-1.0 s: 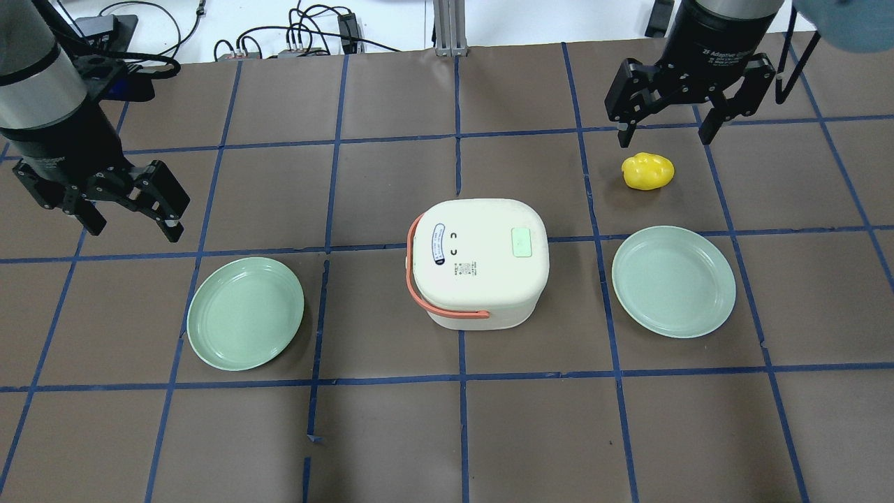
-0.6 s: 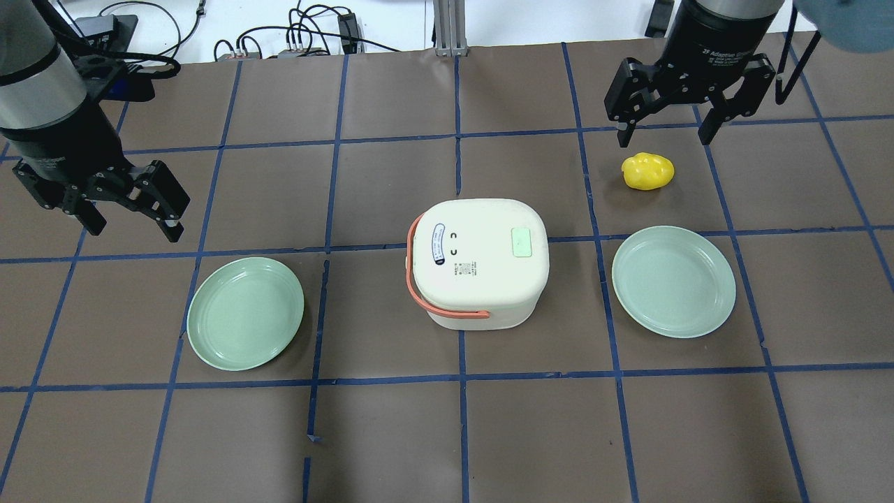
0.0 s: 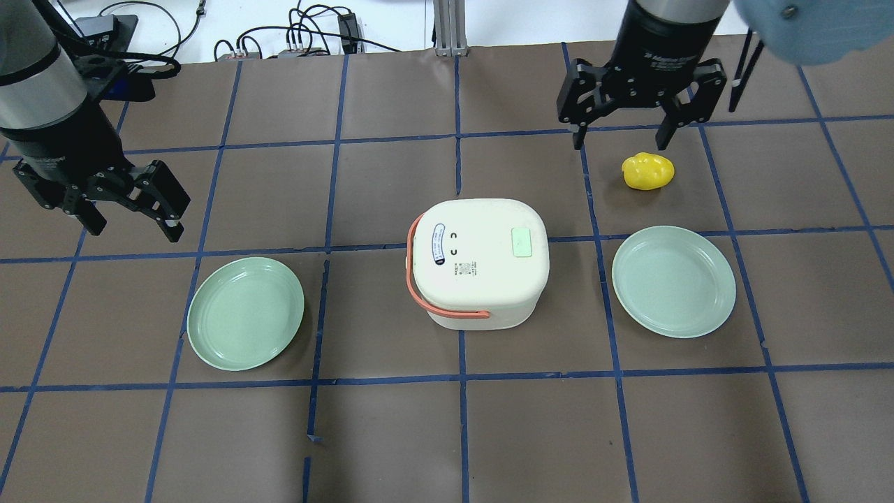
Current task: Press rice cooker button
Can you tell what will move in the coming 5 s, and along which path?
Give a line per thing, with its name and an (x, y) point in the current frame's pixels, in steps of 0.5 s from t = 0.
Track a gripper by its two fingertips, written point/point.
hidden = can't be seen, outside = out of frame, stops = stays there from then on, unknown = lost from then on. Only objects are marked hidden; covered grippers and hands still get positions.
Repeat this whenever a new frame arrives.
white rice cooker lid: (479, 254) (479, 254) (479, 254) (479, 254) (479, 254) (479, 254) (479, 254) (479, 254) (477, 252) (460, 238) (443, 225)
robot's right gripper: (581, 142)/(657, 143) (479, 174)/(547, 179) (497, 198)/(508, 199) (530, 205)/(530, 205) (531, 217)/(531, 217) (530, 225)/(530, 225) (528, 228)/(528, 228) (527, 232)/(527, 232) (527, 235)/(527, 235) (527, 228)/(528, 228) (524, 161)/(560, 164)

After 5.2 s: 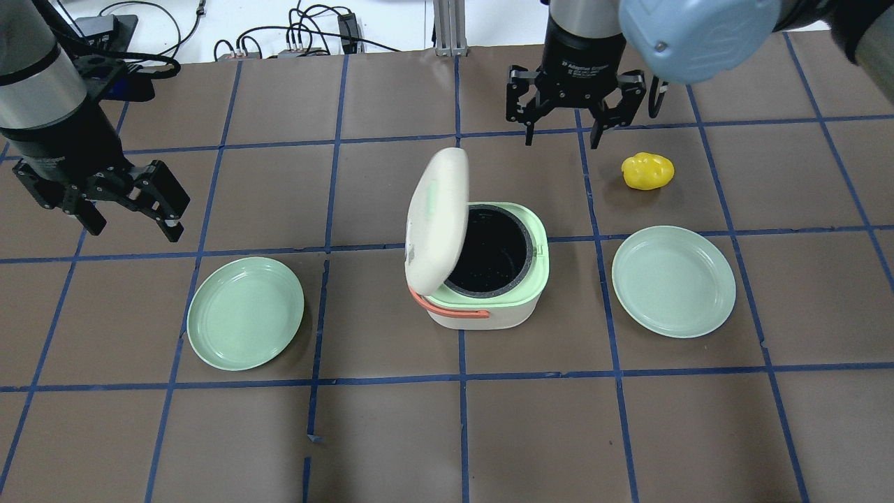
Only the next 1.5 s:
white rice cooker lid: (437, 221) (416, 219) stops
robot's right gripper: (533, 141)/(589, 144) (593, 119)/(667, 117) stops

